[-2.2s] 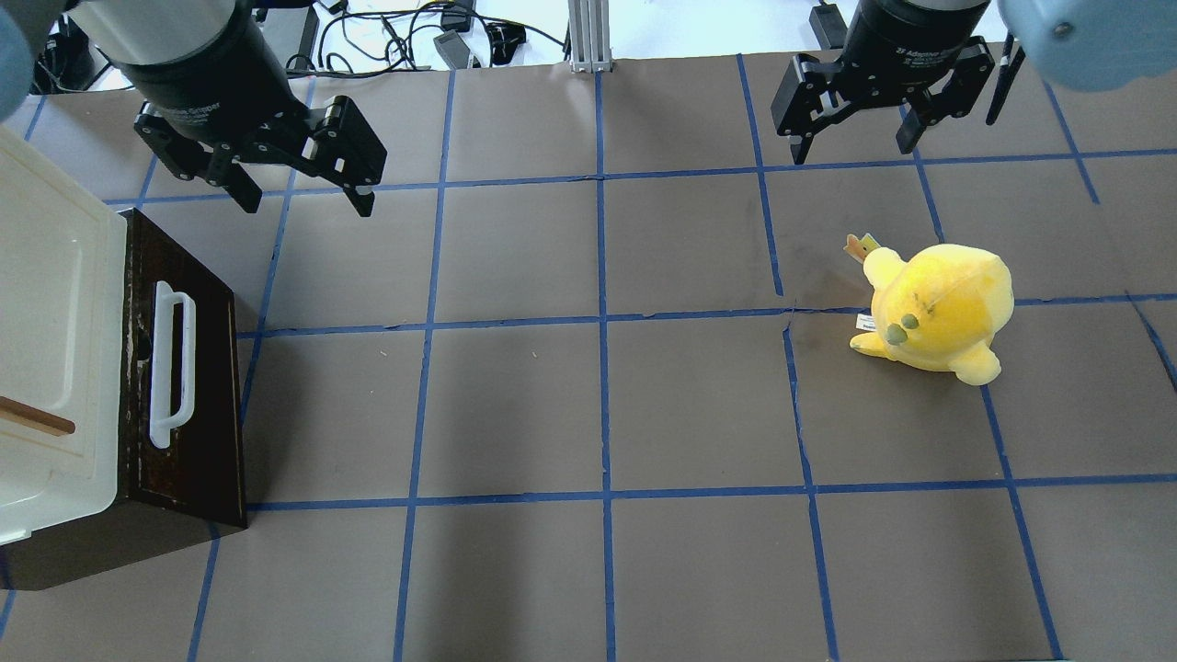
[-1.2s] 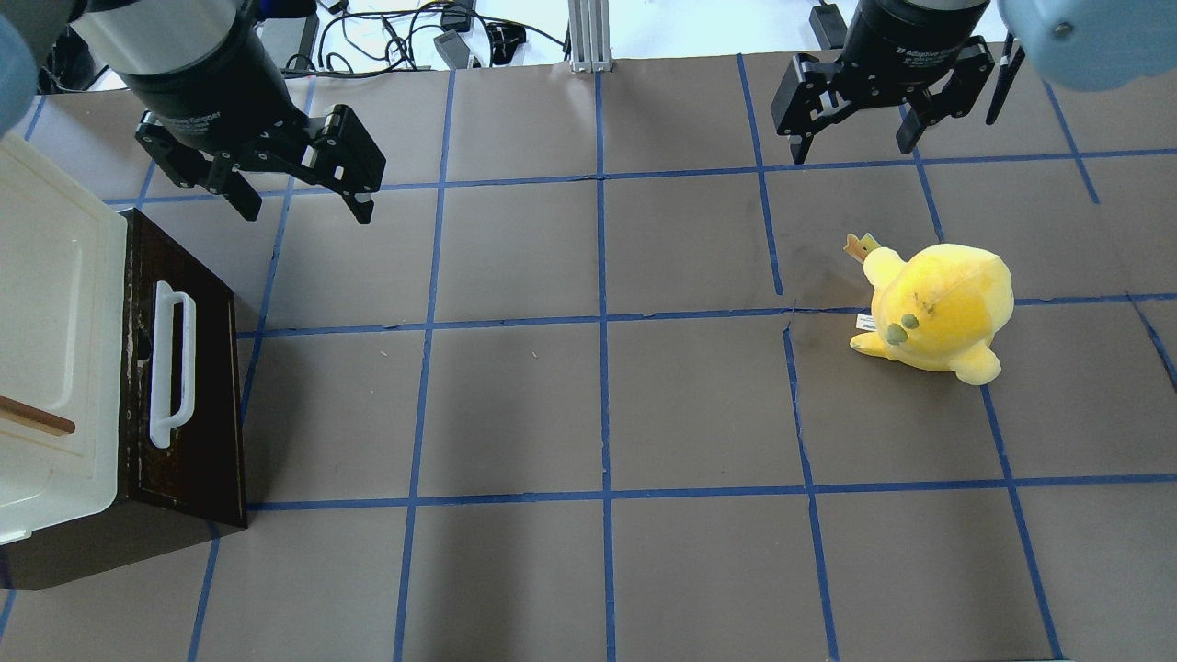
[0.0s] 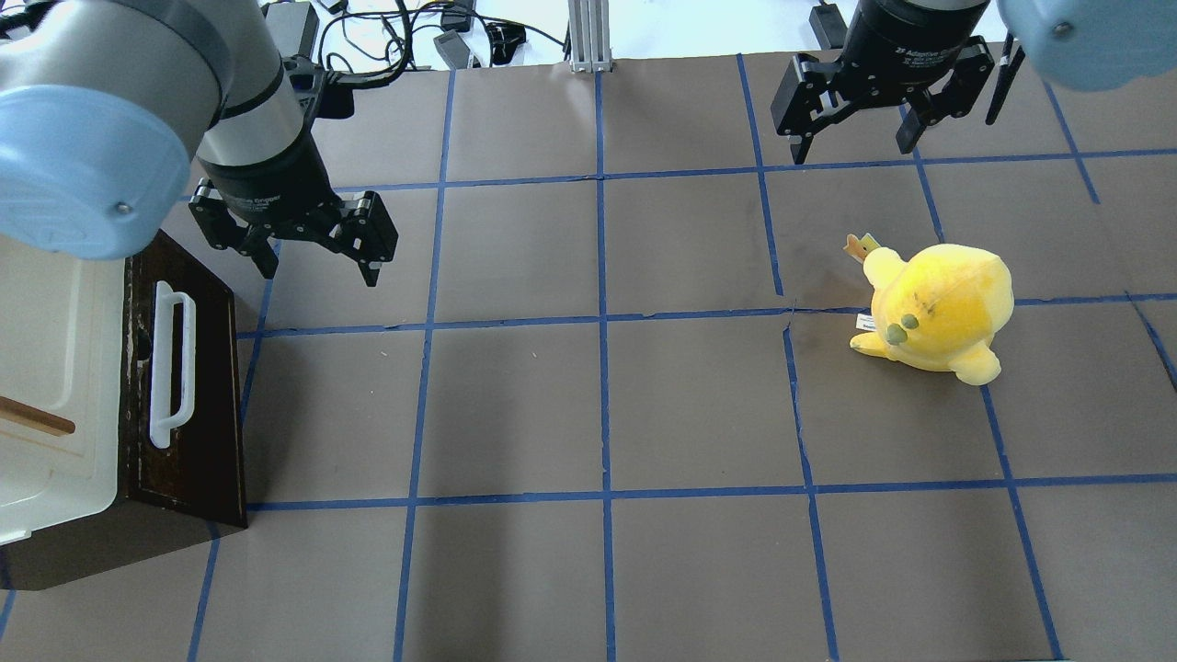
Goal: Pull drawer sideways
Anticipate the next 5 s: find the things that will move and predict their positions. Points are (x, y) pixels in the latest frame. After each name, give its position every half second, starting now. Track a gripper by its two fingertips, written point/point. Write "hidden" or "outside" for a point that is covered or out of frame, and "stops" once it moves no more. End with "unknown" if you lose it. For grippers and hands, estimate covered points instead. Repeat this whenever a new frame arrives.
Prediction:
robot's left gripper: (280, 274)/(373, 279) (240, 328)/(329, 340) (189, 327)/(271, 353) (174, 313)/(237, 359) (175, 314)/(229, 365) (167, 316)/(221, 366) (154, 317)/(206, 366) (164, 334)/(188, 357) (172, 343)/(185, 356) (180, 341)/(194, 353) (187, 335)/(200, 347)

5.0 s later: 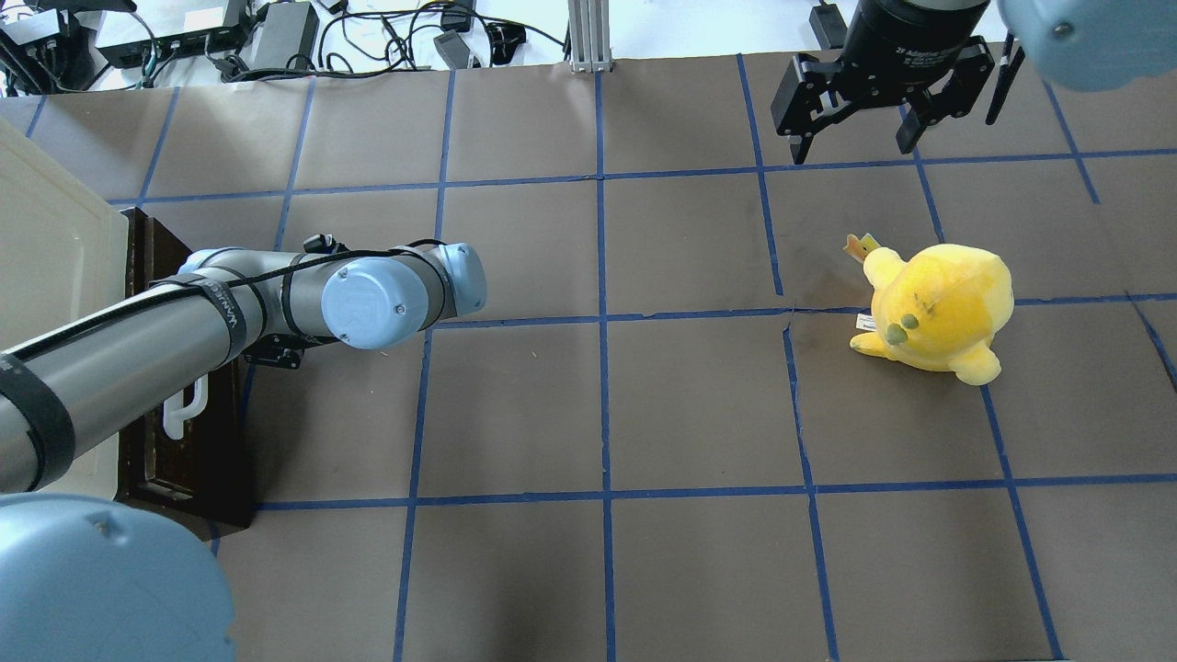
dark wooden drawer with white handle: (156, 366) (161, 366) (165, 364) (169, 364) (172, 363) (177, 362) (183, 360) (189, 360) (193, 360) stops
robot's left gripper: (186, 335)/(199, 347) (195, 332)/(207, 344) (201, 330)/(213, 342) (207, 328)/(219, 340) (215, 324)/(227, 336) (225, 321)/(236, 334) (236, 321)/(247, 333) (245, 320)/(256, 333) (253, 318)/(264, 331) (260, 314)/(271, 327) (263, 312)/(275, 326)

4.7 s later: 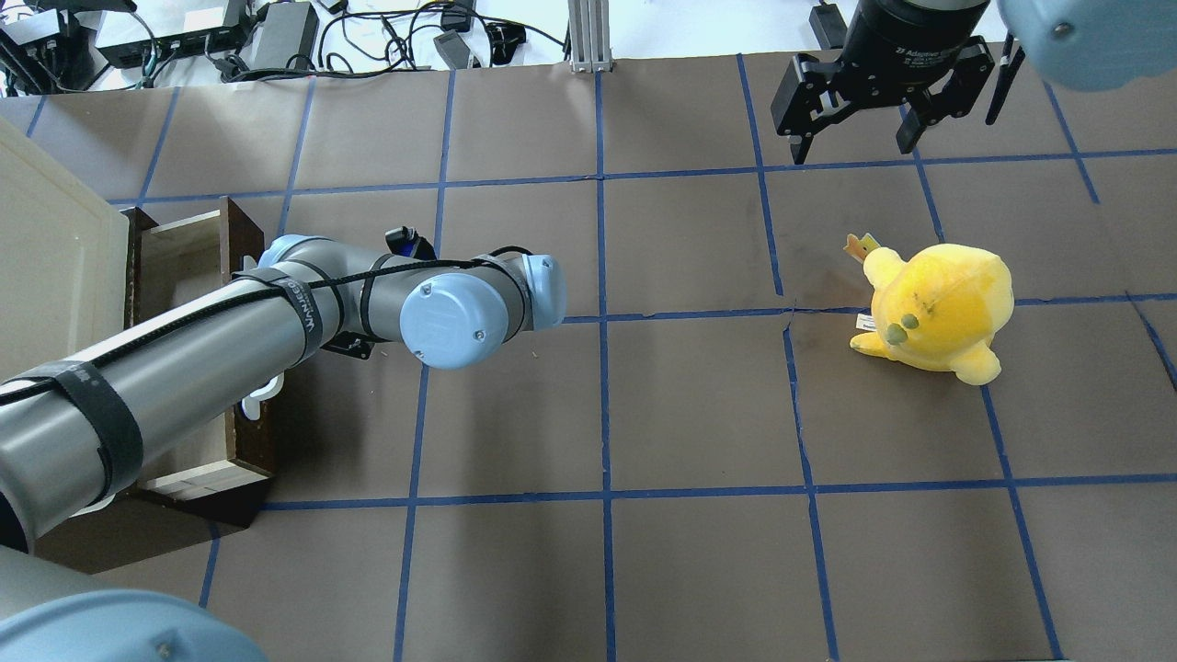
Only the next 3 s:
robot's left gripper: (263, 313)/(274, 326) (260, 307)/(280, 330) (258, 285)/(308, 337) (297, 278)/(371, 321) (316, 264)/(408, 295) (327, 269)/(430, 287) (321, 268)/(426, 273)

